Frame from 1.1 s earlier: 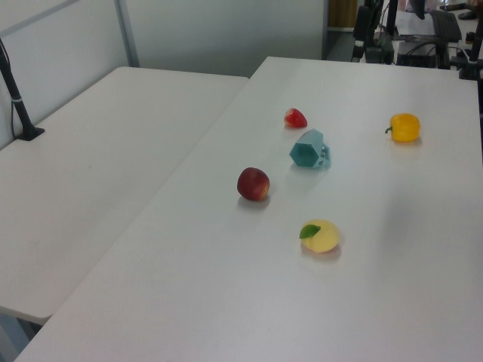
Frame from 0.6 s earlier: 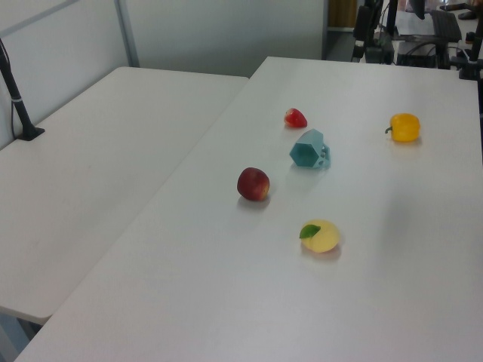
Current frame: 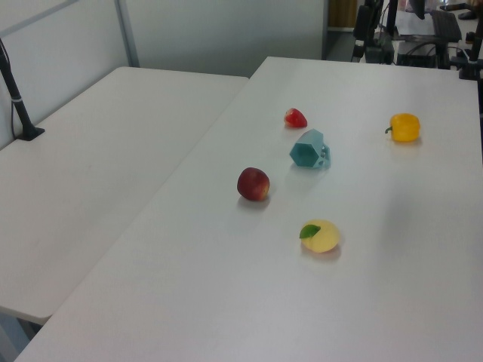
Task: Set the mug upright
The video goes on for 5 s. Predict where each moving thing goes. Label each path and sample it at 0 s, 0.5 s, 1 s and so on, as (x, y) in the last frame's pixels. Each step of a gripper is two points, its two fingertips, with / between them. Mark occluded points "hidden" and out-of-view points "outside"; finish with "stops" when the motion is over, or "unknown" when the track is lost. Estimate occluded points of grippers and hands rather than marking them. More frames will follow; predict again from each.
light blue hexagonal mug: (310, 149) (310, 149) (310, 149) (310, 149) (310, 149) (310, 149) (310, 149) (310, 149) (310, 149) (314, 148) (322, 142)
gripper: (372, 48)/(364, 57) (372, 48)/(364, 57) (372, 49)/(364, 58) (372, 49)/(364, 58) (370, 49)/(362, 58) (350, 63)/(341, 82) (334, 92)/(322, 116) (321, 114)/(308, 139) (321, 125)/(311, 152) (324, 124)/(317, 149) (326, 131)/(324, 139)

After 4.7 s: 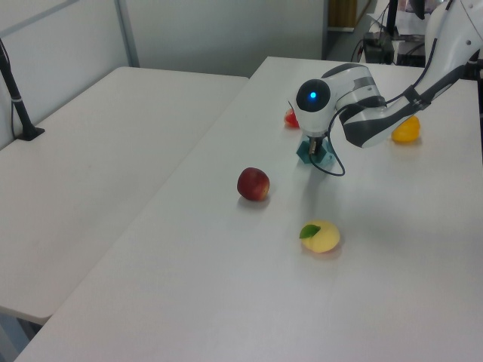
light blue hexagonal mug: (315, 148) (325, 139) (337, 133) (370, 151) (368, 161) (365, 168) (361, 170) stops
gripper: (327, 128)/(322, 150) (327, 129)/(325, 135) (343, 124)/(342, 127) (377, 145)/(377, 147) (376, 165)/(375, 167) (371, 164)/(371, 166) (368, 133)/(366, 147) (370, 93)/(367, 107) (387, 58)/(379, 70) (373, 46)/(368, 55) (373, 46)/(367, 55)

